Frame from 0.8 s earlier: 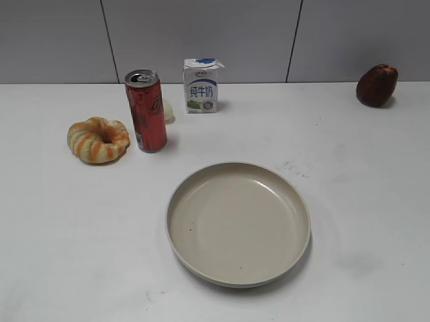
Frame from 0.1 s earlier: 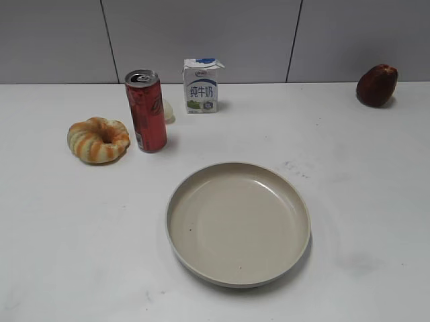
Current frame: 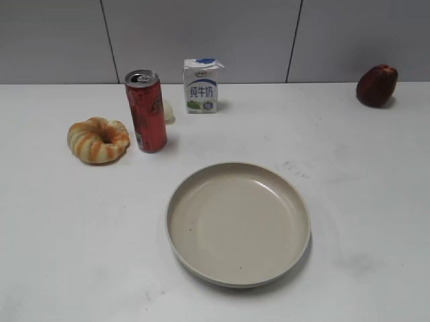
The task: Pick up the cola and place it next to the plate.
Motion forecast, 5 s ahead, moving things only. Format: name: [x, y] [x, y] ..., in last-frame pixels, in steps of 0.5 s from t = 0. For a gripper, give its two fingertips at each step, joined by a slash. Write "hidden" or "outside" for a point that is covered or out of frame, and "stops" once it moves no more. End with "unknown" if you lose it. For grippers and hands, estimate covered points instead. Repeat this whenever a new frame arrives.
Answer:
red cola can: [146, 111] [146, 111] [146, 111] [146, 111] [146, 111] [146, 111] [146, 111] [146, 111] [147, 111] [133, 104] [104, 88]
black robot gripper: outside outside outside [49, 15]/[1, 12] [74, 30]/[29, 25] [119, 55]/[78, 48] [157, 79]/[121, 71] [162, 91]/[127, 83] [162, 101]/[130, 91] [146, 96]/[114, 86] [117, 76]/[79, 66]

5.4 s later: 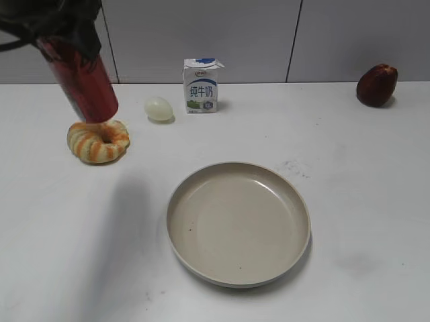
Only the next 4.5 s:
red cola can: [79, 75] [102, 159] [115, 197] [121, 203] stops
black robot gripper: [91, 58]/[48, 48] [116, 154]/[80, 141] [130, 195]/[96, 180] [138, 203]/[101, 188] [138, 192]/[97, 178] [51, 121]/[13, 109] outside outside outside outside

